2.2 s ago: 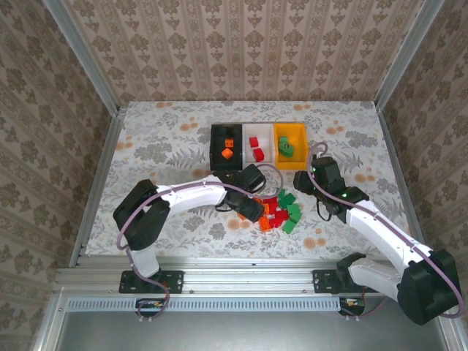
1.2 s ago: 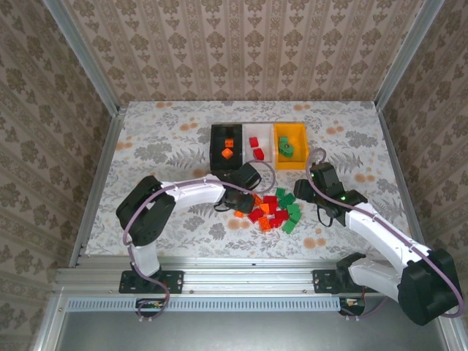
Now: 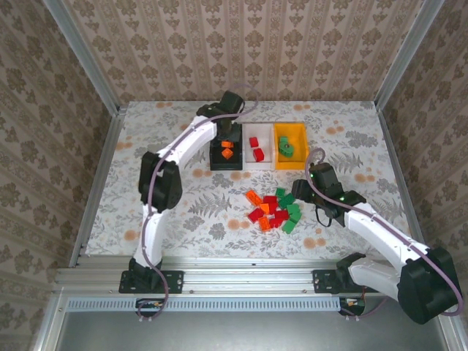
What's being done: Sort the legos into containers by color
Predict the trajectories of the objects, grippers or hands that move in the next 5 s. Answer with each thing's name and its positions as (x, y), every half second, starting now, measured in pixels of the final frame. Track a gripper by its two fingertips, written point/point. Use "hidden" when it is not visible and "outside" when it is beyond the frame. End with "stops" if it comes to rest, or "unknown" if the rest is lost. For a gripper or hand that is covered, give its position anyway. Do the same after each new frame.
orange rectangular lego brick: (227, 143) (232, 151) (234, 154) (234, 154) (234, 154) (234, 154) (234, 154) hidden hidden hidden hidden
small green lego brick: (280, 192) (280, 192) hidden hidden hidden hidden (284, 146) stops
robot's left gripper: (224, 135)/(231, 136) (221, 140)/(235, 142) (218, 127)/(237, 128) (211, 148)/(229, 144) (218, 148)/(235, 142) (229, 157)/(246, 145) (230, 156)/(247, 145) (237, 161)/(254, 149) (242, 167)/(259, 156) stops
robot's right gripper: (297, 187)/(310, 189) (295, 188)/(310, 191) (277, 190)/(293, 191) (267, 189)/(280, 189) (274, 184)/(281, 184) (285, 131)/(292, 132) (284, 137)/(297, 138) (281, 181)/(297, 179) (286, 204)/(302, 204) (288, 205)/(299, 205) (294, 199)/(304, 199)

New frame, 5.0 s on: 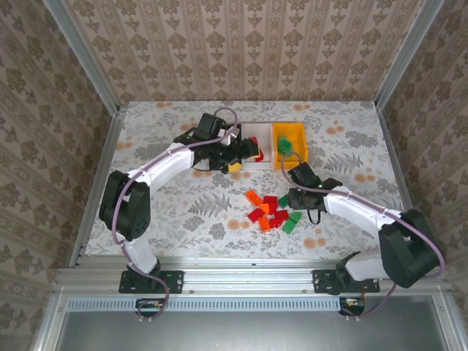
robot's left gripper: (242, 167)/(259, 156) (230, 160)/(246, 148) (229, 160)/(245, 147) (232, 161)/(247, 149) (238, 166)/(255, 155) (240, 169)/(257, 158) (240, 170)/(257, 159) (240, 170)/(257, 159) (237, 169)/(253, 157) (236, 168)/(253, 157) (243, 192)/(261, 183)
robot's right gripper: (294, 200)/(304, 199) (291, 148)/(300, 149) (281, 129)/(294, 130) (283, 147)/(298, 147) (290, 199)/(306, 202) (290, 211)/(304, 214) (292, 214)/(303, 217) (296, 204)/(304, 205) (287, 139)/(294, 140) (282, 133)/(295, 135) (299, 160)/(313, 163)

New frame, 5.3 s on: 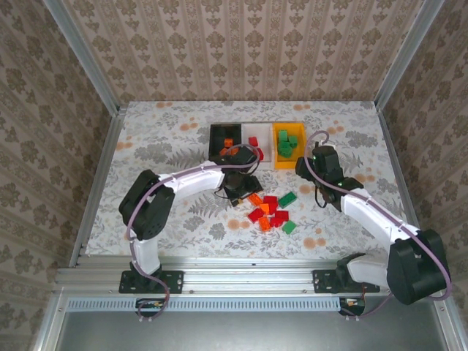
long orange lego brick: (254, 197) (254, 197) (253, 199) (248, 189) (228, 151) (222, 149) (218, 155) stops
robot's left gripper: (243, 201)/(257, 193) (245, 200)/(258, 192) (246, 201)/(256, 195) (244, 197)/(250, 193) (222, 133)/(228, 130) (218, 144)/(225, 145) (213, 142)/(229, 143) (212, 149)/(232, 149) (215, 160)/(240, 156) (218, 157)/(241, 153) (218, 157)/(242, 153)
robot's right gripper: (302, 162)/(316, 165) (303, 162)/(316, 165) (303, 162)/(316, 166) (304, 163)/(317, 166) (304, 163)/(316, 166) (303, 163)/(315, 167) (284, 178)/(297, 179) (270, 211)/(286, 210) (271, 223)/(287, 223) (270, 220)/(286, 220) (267, 219)/(282, 219)

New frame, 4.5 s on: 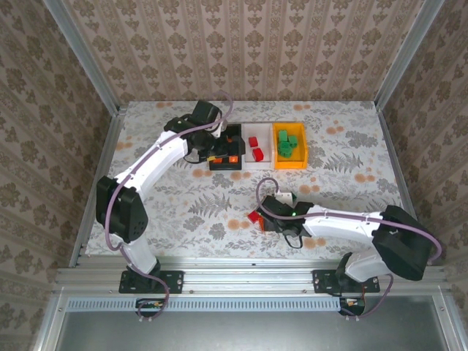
long dark green lego brick: (287, 199) (287, 199) (287, 199) (287, 199) (287, 199) (287, 199) (287, 199) (287, 199) hidden (285, 199) (288, 175)
robot's left gripper: (218, 157)/(241, 153) (218, 157)/(242, 153) (218, 156)/(242, 152) (217, 156)/(241, 152) (193, 150)/(215, 139) (193, 149)/(214, 138) (204, 153)/(225, 142) (222, 161)/(243, 151) stops
robot's right gripper: (270, 220)/(286, 220) (267, 219)/(282, 219) (267, 219)/(280, 218) (264, 210)/(277, 208) (255, 153)/(268, 152) (250, 142)/(264, 140) (265, 152)/(281, 151) (281, 192)/(298, 197) (277, 195)/(293, 202) (280, 189)/(292, 194) (284, 188)/(291, 190)

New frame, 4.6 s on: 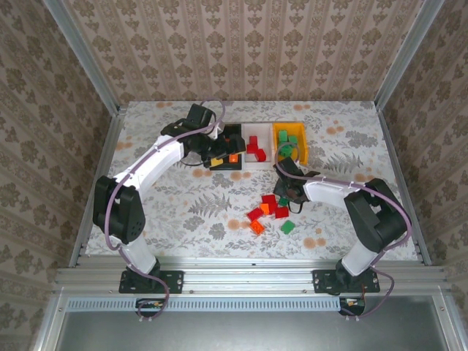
long dark green lego brick: (285, 199) (288, 169) (292, 140) (296, 148) (296, 153) (296, 153) (296, 153) (296, 153) (296, 153) (296, 153) hidden
green square lego brick: (287, 227) (287, 227) (287, 227) (287, 227) (287, 227) hidden hidden hidden hidden (285, 140) hidden
robot's left gripper: (223, 161)/(244, 152) (223, 161)/(244, 152) (216, 158)/(236, 147) (214, 159)/(234, 148) (217, 160)/(237, 149) (221, 161)/(241, 150) (221, 161)/(241, 150) (221, 161)/(241, 150) (221, 161)/(241, 151) (223, 162)/(244, 152) (226, 165)/(246, 156)
robot's right gripper: (280, 189)/(292, 194) (285, 179)/(292, 181) (292, 128)/(300, 129) (286, 132)/(300, 132) (285, 195)/(303, 195) (280, 227)/(301, 226) (276, 225)/(295, 225) (279, 223)/(287, 222) (284, 188)/(291, 188) (284, 131)/(292, 132) (285, 142)/(299, 143)

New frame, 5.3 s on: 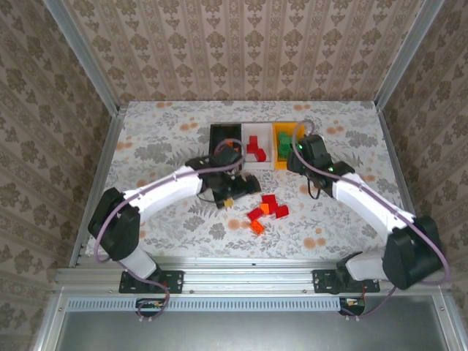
orange lego brick: (257, 227) (257, 227) (257, 228) hidden (225, 147) hidden hidden (224, 151) stops
robot's left gripper: (233, 203)/(256, 193) (245, 228)/(262, 219) (251, 231)/(262, 226) (254, 230)/(260, 227) (216, 147)/(223, 145) (218, 143)/(227, 143) (224, 145)/(241, 147) (243, 202)/(258, 208) (249, 207)/(262, 218) (250, 213)/(258, 221) (249, 212)/(255, 217)
robot's right gripper: (294, 158)/(309, 161) (308, 163)/(324, 168) (309, 164)/(324, 169) (308, 162)/(324, 168) (307, 163)/(322, 168) stops

